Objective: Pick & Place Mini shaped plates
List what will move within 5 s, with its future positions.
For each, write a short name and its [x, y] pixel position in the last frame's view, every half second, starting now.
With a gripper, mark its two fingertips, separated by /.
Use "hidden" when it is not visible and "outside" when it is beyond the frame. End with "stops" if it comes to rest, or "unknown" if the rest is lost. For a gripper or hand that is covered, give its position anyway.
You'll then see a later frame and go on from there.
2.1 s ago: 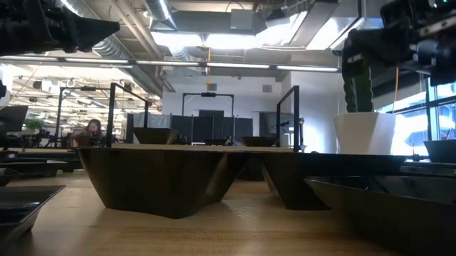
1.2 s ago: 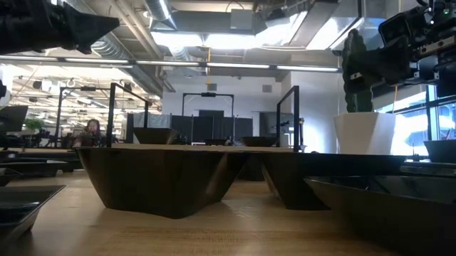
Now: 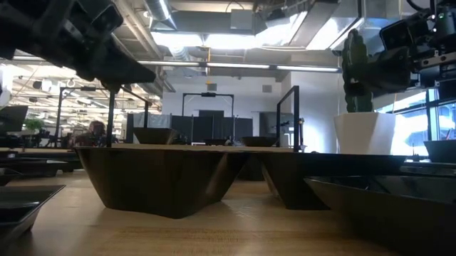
black angular mini bowl: [162, 179] [162, 179] [162, 179] [162, 179] [162, 179] [162, 179] [162, 179] [161, 178] [160, 69] hidden [165, 33]
robot's left gripper: [156, 79]/[156, 79] [217, 9]/[217, 8] [251, 14]/[251, 14] [248, 52]/[247, 45] [159, 81]/[127, 66] [132, 150]/[82, 159] [139, 154]/[93, 167] [105, 164]/[103, 165] [97, 67]/[96, 67] outside [152, 32]/[152, 32]
robot's right gripper: [350, 61]/[349, 62] [344, 41]/[343, 41] [344, 41]/[343, 41] [344, 42]/[342, 42] [344, 42]/[342, 43] stops

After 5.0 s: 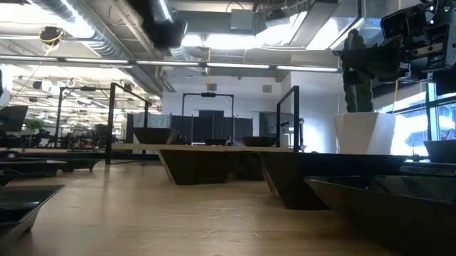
black angular mini bowl: [165, 33] [160, 92] [159, 112] [162, 115] [157, 116] [156, 119] [155, 122] [154, 128] [153, 134] stops
robot's left gripper: [152, 32]/[152, 32] [151, 88]/[151, 88] [149, 107]/[149, 107] [152, 110]/[152, 110] [147, 110]/[147, 110] [146, 111]/[146, 111] [144, 115]/[144, 115] [146, 118]/[145, 119] [132, 88]/[129, 89] [123, 15]/[123, 15] outside

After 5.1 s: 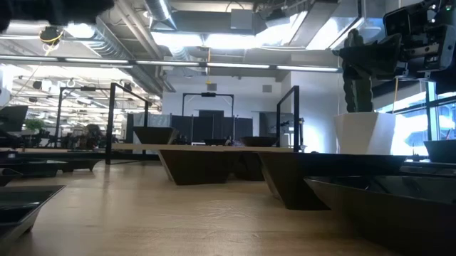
robot's left gripper: [114, 4]/[114, 4] [110, 17]/[110, 17] [116, 55]/[116, 55] [113, 57]/[113, 57] [113, 61]/[113, 61] [125, 70]/[124, 70] [129, 76]/[129, 76] [127, 84]/[127, 84] stops
robot's right gripper: [343, 42]/[341, 43] [333, 44]/[332, 45] [333, 41]/[332, 41] [331, 50]/[330, 51] [330, 59]/[330, 60] [290, 43]/[289, 44] [223, 42]/[215, 50] outside/[105, 29] [26, 21]/[47, 61] outside/[30, 88] [5, 136]/[38, 162]

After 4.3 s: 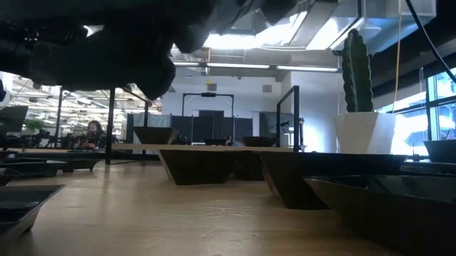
black square mini plate: [14, 212] [14, 212] [14, 212] [14, 212] [14, 212] [14, 212] [16, 209] hidden hidden [200, 70] [207, 91]
robot's left gripper: [127, 85]/[127, 85] [127, 85]/[127, 85] [127, 85]/[127, 85] [127, 87]/[127, 87] [124, 97]/[123, 97] [124, 97]/[124, 97] [124, 96]/[124, 96] [124, 96]/[124, 96] [124, 96]/[124, 96] [128, 83]/[128, 83] [130, 82]/[129, 82]
robot's right gripper: outside/[34, 44] outside/[34, 154] outside/[30, 136] outside/[43, 29] outside/[10, 101] outside/[12, 161] outside/[11, 177] outside outside [201, 42]/[201, 42] [217, 82]/[217, 82]

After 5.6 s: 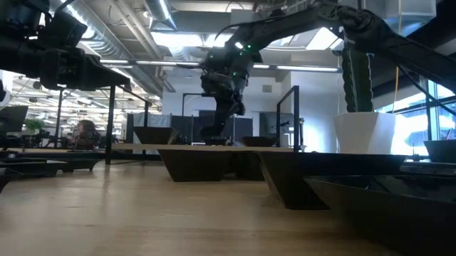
black square mini plate: [212, 132] [212, 136] [212, 140] stops
robot's left gripper: [130, 82]/[130, 82] [130, 82]/[130, 82] [130, 82]/[130, 82] [130, 82]/[130, 82] [128, 89]/[128, 89] [113, 90]/[113, 90] [118, 77]/[118, 77] [117, 82]/[117, 82] [127, 59]/[127, 58] [122, 82]/[122, 82] [120, 83]/[120, 83]
robot's right gripper: [215, 120]/[215, 120] [219, 122]/[219, 122] [219, 130]/[220, 130] [214, 117]/[217, 119] outside/[184, 0] outside outside outside outside outside [317, 3]/[317, 4]

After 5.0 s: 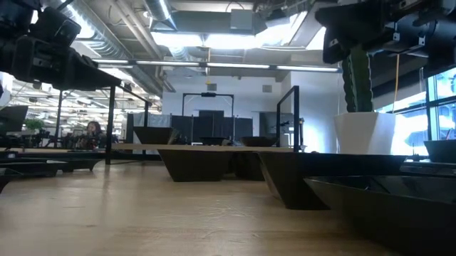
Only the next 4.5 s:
robot's right gripper: [317, 3]/[317, 4] [318, 4]/[317, 5] [315, 18]/[314, 19] [320, 18]/[319, 19] [291, 72]/[291, 72] [356, 66]/[355, 67] [380, 112]/[378, 114] [373, 124]/[369, 131] [368, 138]/[368, 143] [370, 166]/[367, 169]

